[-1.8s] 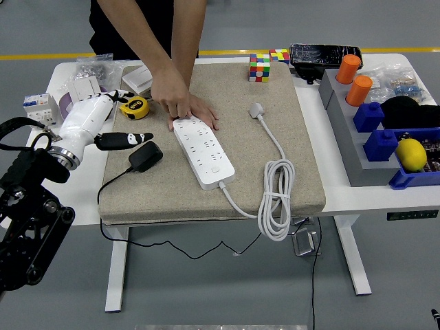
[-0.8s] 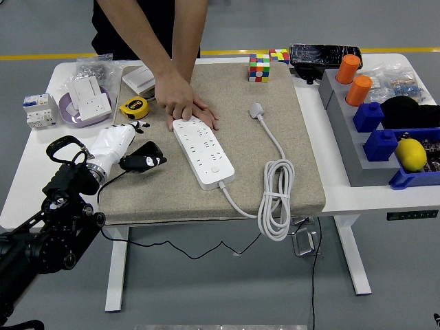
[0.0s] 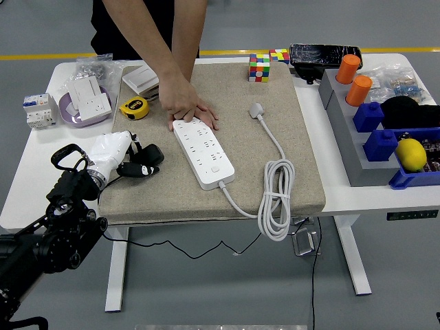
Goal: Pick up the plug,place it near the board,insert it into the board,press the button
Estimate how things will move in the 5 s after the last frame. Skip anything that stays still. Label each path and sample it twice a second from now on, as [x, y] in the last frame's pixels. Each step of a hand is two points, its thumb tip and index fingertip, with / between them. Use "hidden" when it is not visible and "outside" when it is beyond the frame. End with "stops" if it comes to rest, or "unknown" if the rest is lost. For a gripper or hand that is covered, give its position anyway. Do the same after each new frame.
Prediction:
black power adapter plug: [147, 158] [147, 150] [173, 139] [199, 144] [189, 144] [186, 146] [183, 147] [181, 148] [180, 150] stops
white and black robot hand: [158, 169]/[142, 151] [159, 159]/[140, 143] [182, 151]/[166, 131] [206, 157]/[193, 134] [197, 156]/[184, 135] [194, 158]/[181, 137] [190, 159]/[177, 138] [188, 160]/[176, 139] stops
human hand on the left: [207, 110]/[187, 121] [207, 109]/[187, 121] [193, 93]/[189, 115] [192, 96]/[188, 115] [193, 96]/[188, 118] [194, 96]/[188, 119] [194, 96]/[188, 119] [195, 93]/[188, 119] stops

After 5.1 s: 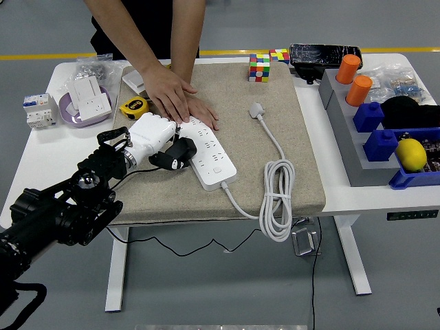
white and black robot hand: [188, 164]/[175, 142] [184, 160]/[184, 116] [177, 98]/[161, 76] [85, 56]/[100, 59] [93, 105]/[104, 110] [160, 153]/[146, 138] [176, 166]/[162, 150] [189, 174]/[175, 157] [190, 171]/[174, 152] [193, 171]/[178, 149] [198, 172]/[184, 147]

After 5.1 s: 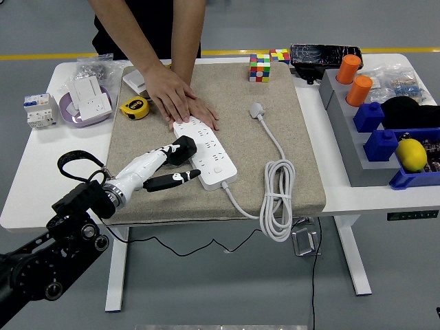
white and black robot hand: [199, 172]/[186, 146] [208, 168]/[192, 140] [211, 170]/[196, 140] [209, 171]/[194, 140] [215, 174]/[202, 141] [218, 174]/[205, 140] [217, 173]/[205, 138] [203, 166]/[188, 129] [198, 172]/[181, 132] [208, 184]/[195, 142] [212, 187]/[200, 144]

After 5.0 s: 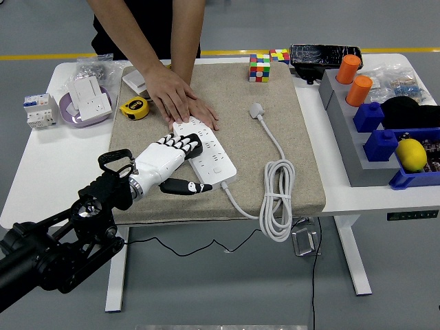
white and black robot hand: [212, 187]/[200, 144] [212, 190]/[202, 146] [225, 165]/[212, 116] [230, 152]/[221, 105] [218, 177]/[224, 148] [210, 186]/[221, 164] [206, 190]/[217, 168] [206, 193]/[218, 169] [205, 186]/[219, 161] [203, 153]/[212, 130] [178, 94]/[177, 83]

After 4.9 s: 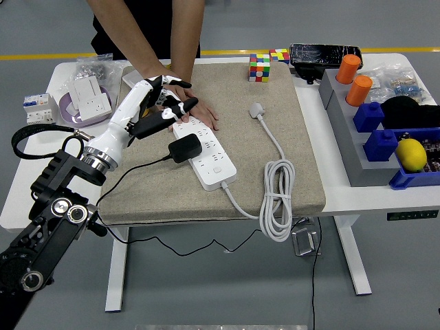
white and black robot hand: [197, 100]/[190, 86] [104, 71]/[123, 73] [150, 88]/[148, 72] [183, 121]/[181, 91] [193, 164]/[210, 134] [195, 182]/[213, 161] [200, 187]/[218, 166] [200, 186]/[218, 166] [199, 189]/[217, 169] stops

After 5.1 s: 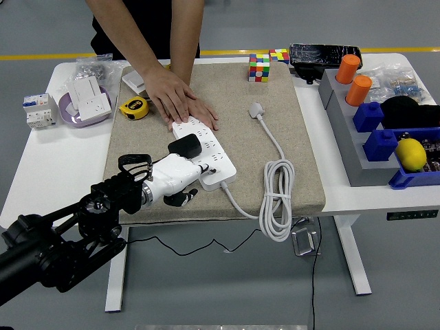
white and black robot hand: [197, 190]/[215, 171] [207, 153]/[220, 133] [218, 134]/[212, 115] [217, 126]/[204, 96] [208, 147]/[198, 100] [203, 159]/[191, 122] [202, 162]/[184, 134] [196, 162]/[183, 138] [193, 157]/[181, 138] [192, 157]/[179, 138] [189, 151]/[175, 132]

